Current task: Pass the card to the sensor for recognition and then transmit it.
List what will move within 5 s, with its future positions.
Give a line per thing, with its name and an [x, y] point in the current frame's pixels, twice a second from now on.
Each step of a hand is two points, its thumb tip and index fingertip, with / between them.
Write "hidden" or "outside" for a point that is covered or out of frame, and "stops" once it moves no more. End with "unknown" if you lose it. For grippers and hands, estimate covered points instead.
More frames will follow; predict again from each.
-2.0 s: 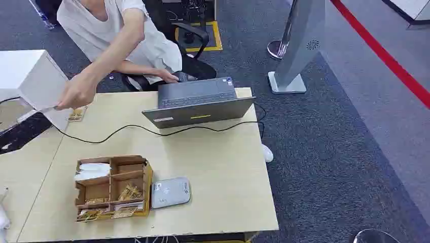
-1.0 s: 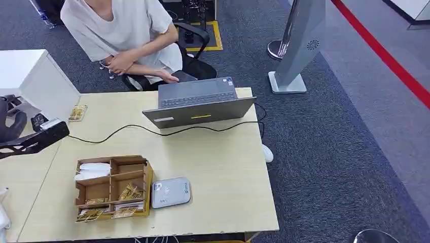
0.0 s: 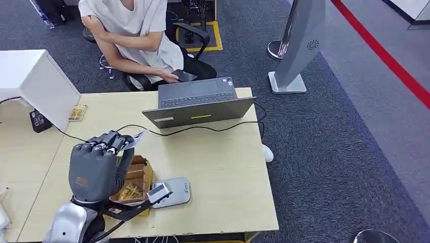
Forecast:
white ID card: [135, 140] [155, 168] [162, 179] [167, 185] [167, 185] [133, 159] [99, 133] [73, 113] [88, 112] [128, 101] [133, 107]
robot hand: [130, 145]/[129, 139] [154, 171]/[153, 164] [163, 177]/[162, 169] [165, 185]/[165, 177] [165, 185]/[165, 178] [131, 161]/[130, 154] [97, 136]/[95, 129] [71, 118]/[68, 110] [77, 124]/[72, 107] [95, 139]/[85, 99] [112, 162]/[104, 120]
human hand on the left: [91, 16]/[83, 18] [88, 20]/[81, 21] [96, 34]/[90, 38] [99, 40]/[93, 46] [100, 44]/[94, 50] [92, 65]/[88, 71] [85, 87]/[83, 93] [81, 105]/[80, 110] [97, 104]/[99, 109] [132, 91]/[134, 94] [132, 82]/[135, 86]

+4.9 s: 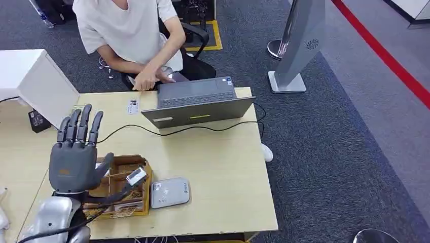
robot hand: [111, 154]/[100, 112] [119, 192]/[119, 150] [127, 230]/[138, 189] [122, 229]/[132, 187] [120, 228]/[128, 186] [122, 226]/[127, 184] [126, 220]/[127, 179] [126, 220]/[127, 179] [127, 220]/[127, 179] [126, 218]/[126, 182] [122, 213]/[122, 189]
human hand on the left: [134, 87]/[138, 90] [123, 65]/[122, 71] [113, 44]/[105, 52] [112, 42]/[105, 49] [111, 41]/[105, 48] [111, 44]/[105, 51] [110, 48]/[102, 55] [110, 46]/[104, 53] [111, 43]/[105, 50] [114, 47]/[109, 56] [120, 61]/[118, 72]

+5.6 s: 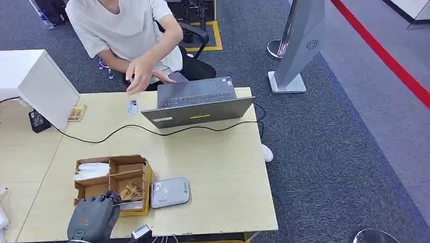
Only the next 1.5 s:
gold printed card: [123, 204] [97, 179] hidden [53, 88]
robot hand: [118, 206]/[118, 199] [89, 186]/[91, 178] [34, 94]/[34, 86] [49, 91]/[47, 83]
human hand on the left: [128, 78]/[128, 92] [124, 109]/[120, 132] [85, 87]/[89, 116] [58, 85]/[55, 93]

